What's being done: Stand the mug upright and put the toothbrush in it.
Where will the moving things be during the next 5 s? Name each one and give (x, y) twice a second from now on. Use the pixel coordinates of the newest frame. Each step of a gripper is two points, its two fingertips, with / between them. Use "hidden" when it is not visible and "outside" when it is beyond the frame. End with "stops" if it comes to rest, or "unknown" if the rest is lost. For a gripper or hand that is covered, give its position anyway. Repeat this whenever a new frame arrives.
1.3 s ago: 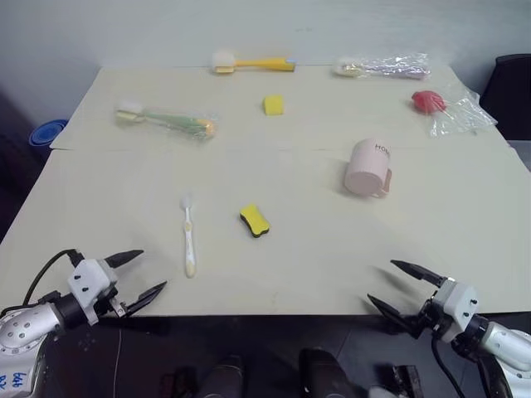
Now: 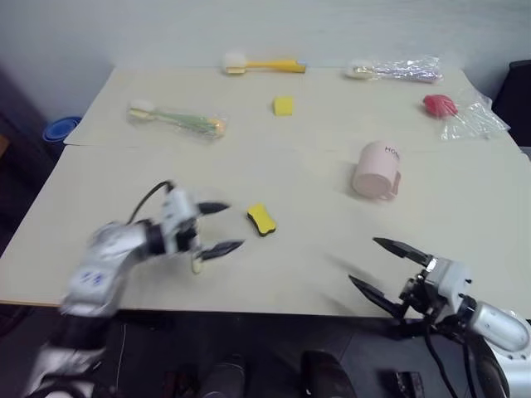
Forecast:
yellow and black sponge: (261, 220) (253, 222) (145, 196) (95, 232) (105, 241) hidden (69, 257) (66, 259) (66, 260) (67, 260) (85, 250)
pink mug: (377, 171) (368, 168) (354, 166) (359, 167) (364, 168) (358, 165) (347, 161) (321, 149) (281, 185) (266, 216) (279, 220)
white and yellow toothbrush: (195, 233) (188, 236) (178, 242) (181, 240) (187, 237) (180, 241) (172, 245) (166, 247) (166, 247) (166, 246) (179, 241)
left gripper: (231, 206)/(245, 241) (259, 205)/(272, 232) (143, 179)/(169, 188) (73, 206)/(110, 209) (141, 215)/(164, 244) (197, 214)/(210, 252) (217, 213)/(228, 254) (214, 211)/(228, 250) (187, 213)/(207, 244) (92, 239)/(126, 258) (86, 243)/(124, 255)
right gripper: (373, 239)/(348, 275) (372, 240)/(345, 276) (339, 223)/(318, 262) (327, 217)/(309, 259) (412, 233)/(385, 263) (425, 187)/(394, 195) (381, 172)/(368, 177) (342, 148)/(340, 155) (302, 164)/(300, 177) (319, 204)/(312, 233) (349, 216)/(340, 261)

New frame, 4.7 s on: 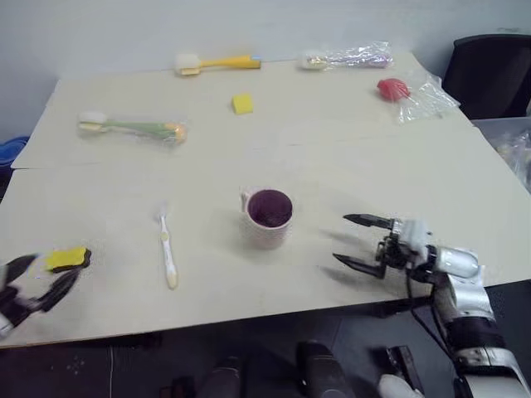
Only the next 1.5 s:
yellow and black sponge: (68, 260) (96, 243) (95, 244) hidden
pink mug: (268, 218) (286, 221) stops
white and yellow toothbrush: (167, 246) (187, 238) (186, 239) (220, 166)
left gripper: (38, 255)/(80, 269) (119, 235)/(154, 245) (196, 233)/(199, 236) (217, 166)/(225, 170)
right gripper: (343, 216)/(333, 255) (353, 216)/(345, 265) (354, 221)/(344, 271) (361, 216)/(344, 272)

